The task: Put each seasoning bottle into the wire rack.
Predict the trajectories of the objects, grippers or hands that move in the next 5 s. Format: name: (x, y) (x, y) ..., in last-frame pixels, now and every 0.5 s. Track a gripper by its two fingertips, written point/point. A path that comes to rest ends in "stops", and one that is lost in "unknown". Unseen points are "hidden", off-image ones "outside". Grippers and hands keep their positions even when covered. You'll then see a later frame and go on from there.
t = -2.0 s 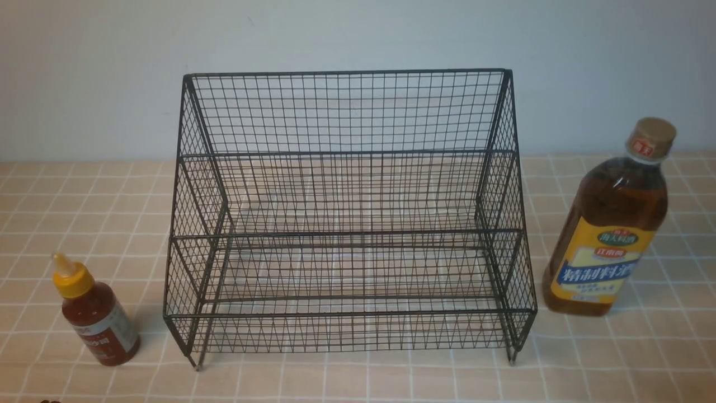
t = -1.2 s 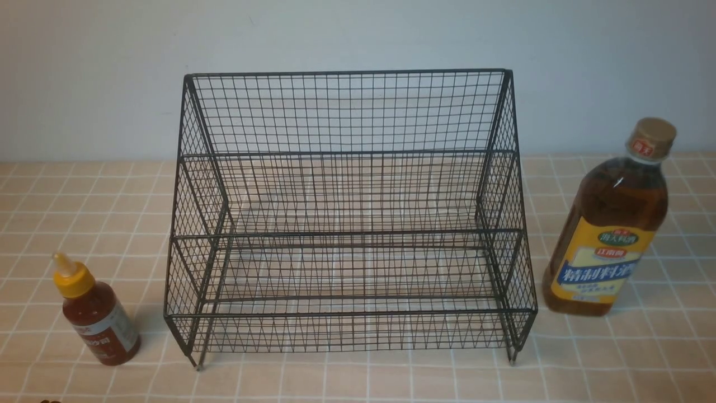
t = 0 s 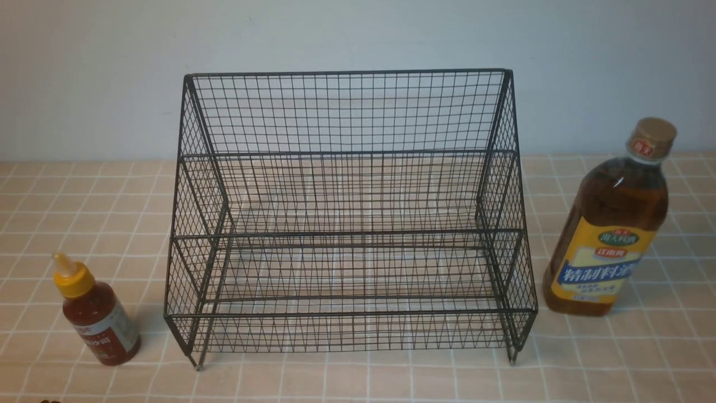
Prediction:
large cooking wine bottle with yellow label: (607, 223) (607, 223) (615, 218) (653, 195) (630, 94) (562, 107) (488, 153) (440, 183) (433, 189) stops
robot's right gripper: outside outside (615, 127)/(661, 116) (637, 124)/(669, 116) outside outside (408, 9)/(436, 1) (412, 100)/(437, 89) (430, 20)/outside outside (603, 97)/(603, 97)

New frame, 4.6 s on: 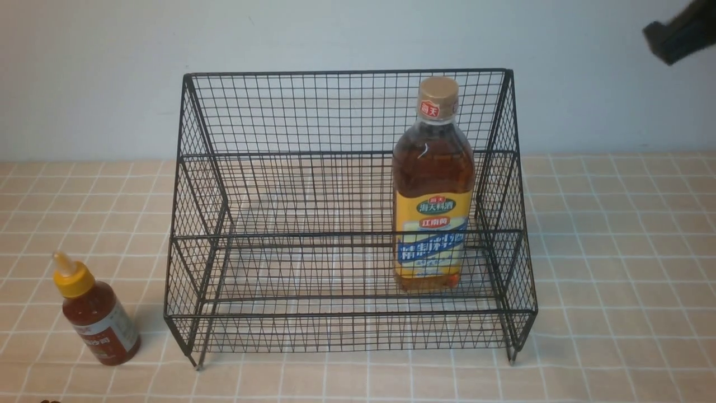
robot's left gripper: outside outside outside outside outside outside outside outside outside outside (17, 225)/(67, 217)
robot's right gripper: outside (592, 75)/(592, 75) (600, 48)/(600, 48) outside outside outside stops

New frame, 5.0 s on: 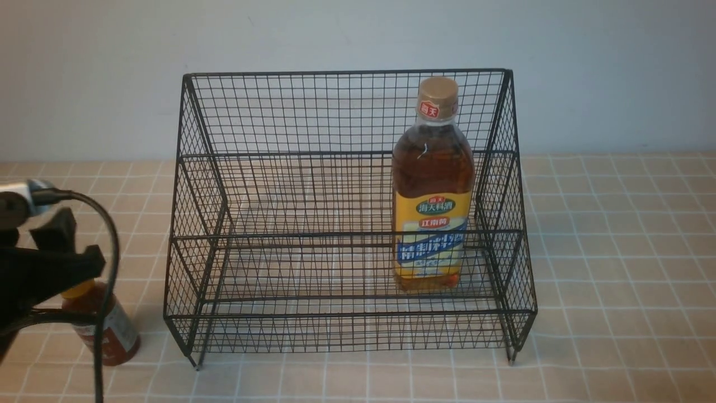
small red sauce bottle with yellow cap: (96, 315) (88, 316) (117, 264) (163, 230) (222, 247) (236, 278) (246, 283) stops
robot's left gripper: (17, 225)/(67, 217) (57, 263)/(85, 259) (58, 165)/(89, 166) (149, 148)/(176, 152) (213, 182)/(238, 185) (234, 224)/(257, 227) (227, 215)/(267, 225) (162, 236)/(162, 237) (46, 273)/(46, 273) outside outside

